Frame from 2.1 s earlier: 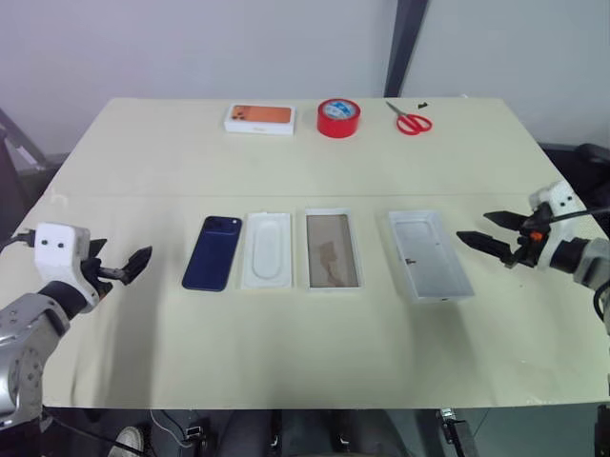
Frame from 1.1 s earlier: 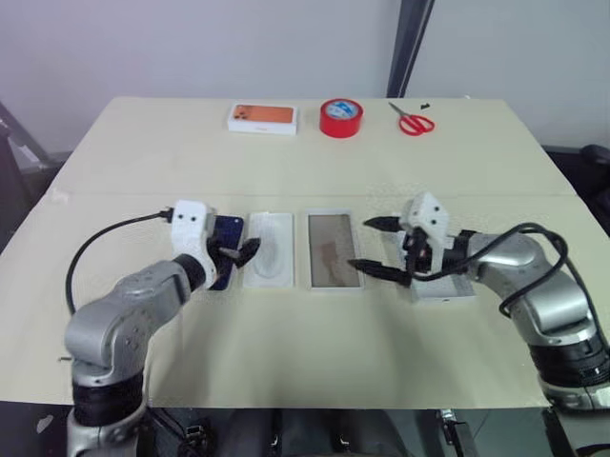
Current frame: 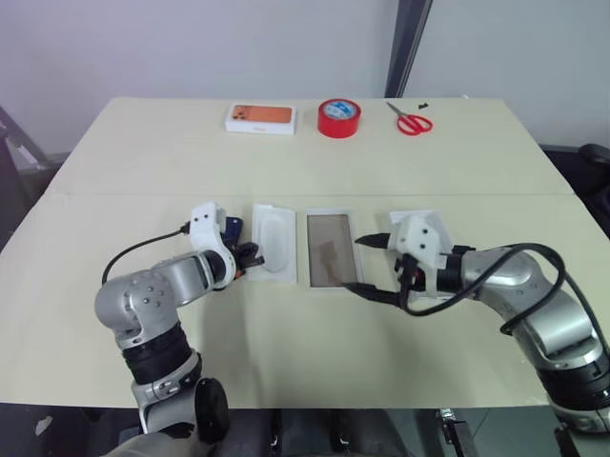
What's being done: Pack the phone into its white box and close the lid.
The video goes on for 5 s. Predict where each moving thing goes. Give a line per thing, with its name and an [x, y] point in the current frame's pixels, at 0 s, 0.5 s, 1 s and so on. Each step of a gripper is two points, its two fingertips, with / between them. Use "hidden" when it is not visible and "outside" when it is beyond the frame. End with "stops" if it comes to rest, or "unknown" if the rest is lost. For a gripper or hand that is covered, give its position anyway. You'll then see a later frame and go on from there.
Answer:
white insert tray: [273, 243] [259, 219] [247, 201] [259, 204] [285, 225] [306, 245] [305, 249] [302, 251] [302, 251] [299, 252] [296, 253]
white box base with brown interior: [333, 249] [323, 251] [310, 253] [302, 253] [304, 253] [304, 253] [304, 253] [302, 253] [302, 253] [299, 254] [296, 255]
left gripper: [257, 247]/[254, 251] [244, 224]/[242, 228] [231, 207]/[229, 212] [242, 209]/[240, 214] [268, 229]/[266, 234] [290, 246]/[288, 251] [305, 239]/[288, 247] [272, 233]/[255, 239] [249, 275]/[226, 256] [248, 287]/[226, 264] [226, 268]/[197, 253]
right gripper: [341, 284]/[355, 241] [321, 296]/[332, 260] [298, 296]/[309, 272] [296, 298]/[298, 269] [323, 282]/[327, 248] [331, 277]/[335, 244] [331, 274]/[335, 241] [330, 242]/[331, 239] [300, 235]/[301, 232] [293, 240]/[294, 237] [288, 246]/[289, 243]

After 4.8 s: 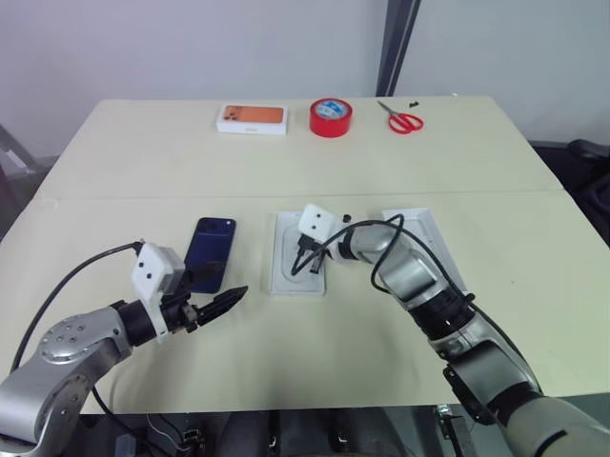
dark blue phone: [207, 255] [204, 255] [206, 255] [216, 252] [228, 248] [227, 248] [227, 239] [282, 244] [301, 249] stops
left gripper: [248, 287]/[225, 264] [193, 241]/[155, 238] [196, 248]/[178, 257] [212, 251]/[200, 263] [232, 253]/[220, 265] [232, 257]/[225, 264] [225, 249]/[221, 255] [279, 254]/[276, 259] [307, 249]/[290, 259] [300, 248]/[278, 259] [248, 241]/[226, 238]
right gripper: [295, 250]/[296, 248] [277, 239]/[278, 236] [237, 263]/[238, 260] [236, 267]/[237, 264] [246, 267]/[247, 264] [247, 268]/[248, 265] [256, 252]/[257, 249] [315, 235]/[316, 232] [334, 231]/[335, 228] [335, 234]/[336, 232] [335, 239]/[335, 236]

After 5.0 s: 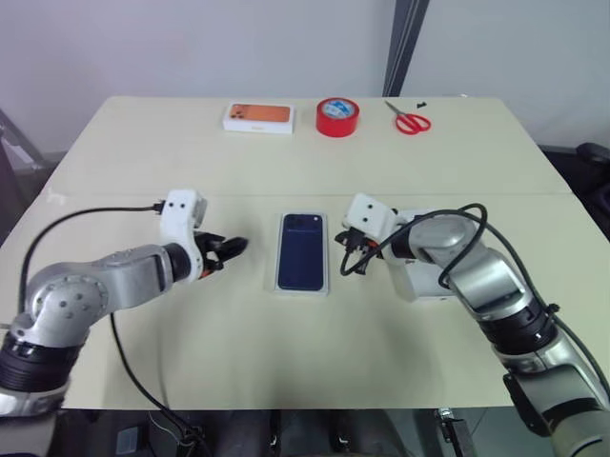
dark blue phone: [302, 252] [304, 252] [340, 260] [368, 269] stops
white insert tray: [302, 252] [304, 253] [340, 261] [368, 270] stops
white box base with brown interior: [302, 254] [304, 254] [340, 262] [368, 271] stops
white box lid with blue phone picture: [429, 255] [431, 255] [439, 258] [440, 259] [437, 257] [440, 256] [422, 207] [357, 208] [331, 251] [340, 268] [354, 272]
left gripper: [248, 241]/[226, 238] [272, 253]/[267, 255] [312, 260]/[311, 263] [340, 272]/[338, 275] [333, 260]/[331, 263] [323, 271]/[322, 274] [285, 238]/[283, 241] [277, 227]/[275, 229] [311, 246]/[309, 249] [311, 247]/[309, 250] [302, 263]/[300, 266]
right gripper: [335, 239]/[335, 236] [327, 259]/[328, 256] [362, 271]/[363, 268] [387, 278]/[388, 275] [402, 273]/[417, 255] [407, 269]/[415, 263] [399, 217]/[403, 217] [358, 206]/[361, 209] [346, 223]/[349, 231] [371, 248]/[372, 244] [388, 255]/[389, 252]

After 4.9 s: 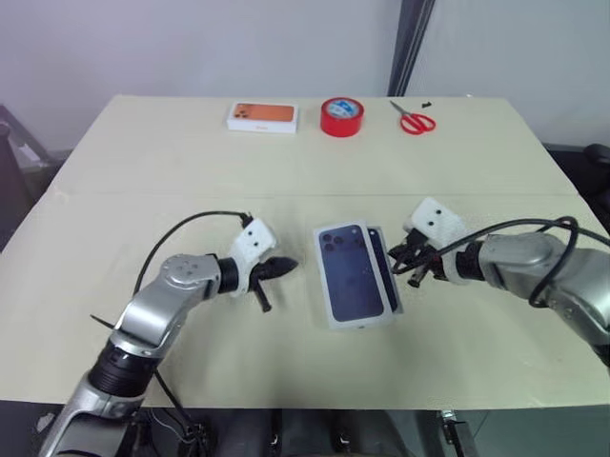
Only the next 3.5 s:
white box lid with blue phone picture: [353, 273] [360, 269] [366, 266] [368, 266] [371, 267] stops
left gripper: [298, 263]/[296, 266] [318, 264]/[317, 267] [333, 265]/[332, 267] [337, 268]/[336, 270] [340, 271]/[339, 274] [340, 271]/[339, 273] [356, 247]/[354, 249] [351, 235]/[349, 238]
right gripper: [388, 254]/[389, 251] [390, 257]/[391, 255] [392, 260]/[393, 257] [394, 258]/[395, 255] [398, 263]/[399, 260] [408, 256]/[409, 253] [390, 290]/[391, 287] [390, 279]/[391, 276]

